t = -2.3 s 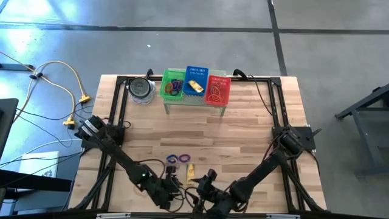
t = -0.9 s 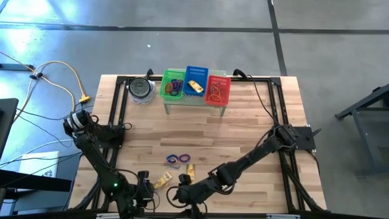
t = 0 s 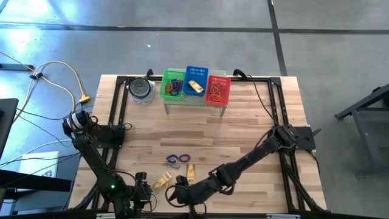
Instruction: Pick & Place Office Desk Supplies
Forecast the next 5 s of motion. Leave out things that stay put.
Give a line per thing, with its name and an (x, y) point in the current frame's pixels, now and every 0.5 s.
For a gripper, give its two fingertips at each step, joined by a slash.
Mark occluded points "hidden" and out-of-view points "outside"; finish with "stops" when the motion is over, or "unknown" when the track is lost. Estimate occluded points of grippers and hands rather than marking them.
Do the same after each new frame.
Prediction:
robot's left gripper: (152, 192)/(151, 202) (151, 194)/(149, 203) (151, 193)/(149, 202) (151, 191)/(150, 200) (151, 190)/(150, 199) (150, 190)/(149, 199) (151, 189)/(149, 198) (150, 189)/(149, 198) (151, 189)/(149, 198) (150, 188)/(149, 197) (154, 180)/(152, 188)
robot's right gripper: outside/(169, 202) outside/(173, 201) (182, 198)/(186, 179) (184, 179)/(194, 168) (185, 177)/(197, 169) (185, 176)/(198, 169) (187, 174)/(200, 168) (191, 172)/(202, 167) (194, 171)/(199, 168) (196, 171)/(201, 168) (194, 153)/(199, 149)

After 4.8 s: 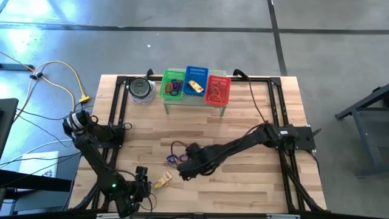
robot's left gripper: (152, 184)/(150, 192) (158, 169)/(156, 177) (163, 151)/(161, 160) (159, 142)/(157, 150) (157, 142)/(156, 150) (156, 141)/(155, 149) (156, 141)/(155, 149) (157, 147)/(156, 156) (158, 153)/(157, 161) (162, 156)/(161, 164) (163, 156)/(162, 164)
robot's right gripper: (195, 163)/(200, 160) (192, 129)/(197, 126) (189, 96)/(193, 93) (194, 77)/(198, 75) (190, 80)/(194, 78) (188, 79)/(194, 77) (188, 74)/(196, 71) (189, 101)/(197, 95) (206, 144)/(215, 136) (205, 154)/(214, 146) (200, 138)/(210, 132)

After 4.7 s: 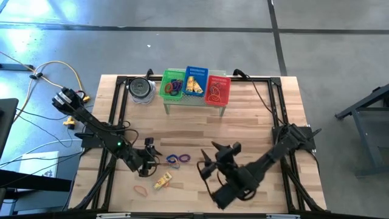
gray hair tie: (173, 164) (173, 164) (174, 164) (174, 164) (173, 164) (168, 161) (165, 159) stops
orange rubber band: (174, 162) (174, 162) (174, 162) (174, 162) (172, 161) (170, 158) (173, 155) (172, 157) (173, 162) (175, 164) (176, 165)
robot's left gripper: (162, 156)/(161, 164) (163, 158)/(163, 166) (167, 160)/(166, 167) (167, 159)/(167, 163) (165, 159)/(165, 159) (160, 153)/(160, 153) (168, 151)/(168, 151) (172, 155)/(172, 155) (174, 165)/(174, 165) (173, 166)/(173, 166) (172, 168)/(171, 174)
robot's right gripper: (202, 149)/(212, 142) (200, 136)/(210, 130) (200, 140)/(210, 134) (199, 142)/(208, 136) (194, 149)/(202, 141) (194, 149)/(202, 141) (191, 157)/(197, 148) (178, 164)/(183, 154) (174, 168)/(178, 159) (176, 168)/(176, 168) (176, 168)/(176, 168)

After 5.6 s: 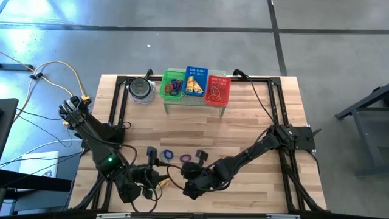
robot's left gripper: (172, 165)/(170, 175) (166, 168)/(164, 178) (155, 160)/(152, 169) (160, 162)/(157, 171) (169, 167)/(167, 176) (164, 175)/(162, 184) (167, 171)/(165, 180) (166, 171)/(164, 180) (165, 171)/(163, 180) (165, 170)/(163, 179) (162, 169)/(160, 177)
robot's right gripper: (184, 170)/(184, 170) (209, 162)/(209, 162) (220, 156)/(220, 156) (220, 119)/(220, 119) (227, 85)/(227, 85) (220, 86)/(220, 86) (218, 85)/(218, 85) (216, 84)/(223, 79) (218, 81)/(226, 75) (217, 91)/(226, 84) (220, 119)/(228, 110)

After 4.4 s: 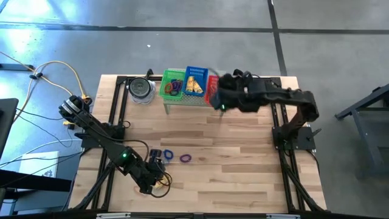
blue hair tie: (168, 155) (168, 155) (168, 155) (168, 155) (168, 155) (168, 155) (168, 154) (169, 154) hidden (177, 108) (174, 85)
robot's left gripper: (165, 170)/(163, 179) (164, 169)/(162, 178) (158, 170)/(155, 179) (167, 153)/(165, 161) (170, 150)/(167, 158) (171, 145)/(169, 152) (170, 147)/(168, 154) (166, 147)/(166, 150) (174, 148)/(174, 148) (179, 114)/(179, 114) (170, 80)/(171, 80)
robot's right gripper: (218, 86)/(228, 80) (217, 114)/(226, 105) (224, 140)/(232, 131) (215, 151)/(222, 143) (212, 150)/(219, 142) (210, 148)/(217, 139) (210, 148)/(217, 140) (209, 146)/(216, 138) (206, 148)/(212, 140) stops

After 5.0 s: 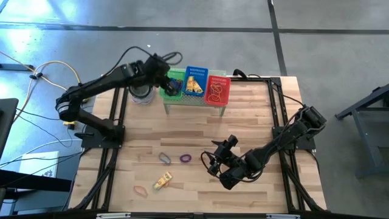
robot's left gripper: (170, 80)/(171, 80) (171, 73)/(172, 74) (171, 74)/(174, 76) (172, 75)/(176, 79) (150, 125)/(152, 131) (153, 143)/(152, 150) (160, 148)/(159, 154) (159, 148)/(159, 154) (164, 151)/(163, 157) stops
robot's right gripper: (205, 150)/(211, 141) (205, 150)/(211, 141) (205, 150)/(211, 141) (205, 151)/(211, 142) (204, 152)/(210, 143) (202, 153)/(207, 144) (197, 159)/(202, 149) (195, 159)/(200, 150) stops

